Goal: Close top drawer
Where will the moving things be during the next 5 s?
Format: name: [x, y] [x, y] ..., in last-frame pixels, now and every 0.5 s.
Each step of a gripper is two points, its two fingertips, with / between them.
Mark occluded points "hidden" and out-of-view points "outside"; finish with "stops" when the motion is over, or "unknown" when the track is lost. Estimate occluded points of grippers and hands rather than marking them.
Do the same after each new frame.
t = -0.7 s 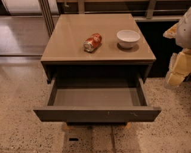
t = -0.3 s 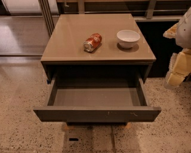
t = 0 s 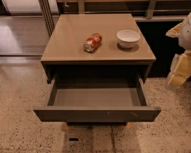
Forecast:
gray top drawer: [97, 97] [97, 97] [97, 97] [97, 97] [97, 97] [97, 97] [97, 97] [97, 96] [97, 94] [97, 91] [97, 89]
robot gripper with yellow fingers: [166, 34]/[169, 88] [162, 62]/[157, 102] [159, 77]/[154, 105] [158, 86]/[155, 102] [157, 96]/[157, 99] [154, 106]/[154, 109] [150, 112]/[150, 114] [146, 115]/[146, 117] [140, 114]/[141, 116] [138, 111]/[139, 113] [142, 106]/[142, 108]

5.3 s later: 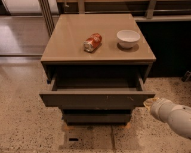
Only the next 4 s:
gray top drawer: [97, 87] [97, 83] [97, 80] [97, 80] [97, 78] stops
robot gripper with yellow fingers: [144, 102]/[144, 104] [145, 94]/[145, 96] [144, 90]/[143, 92] [142, 88]/[141, 90] [137, 84]/[137, 86] [136, 83]/[136, 85] [136, 83]/[136, 85] [138, 80]/[138, 82] [138, 78]/[138, 80]

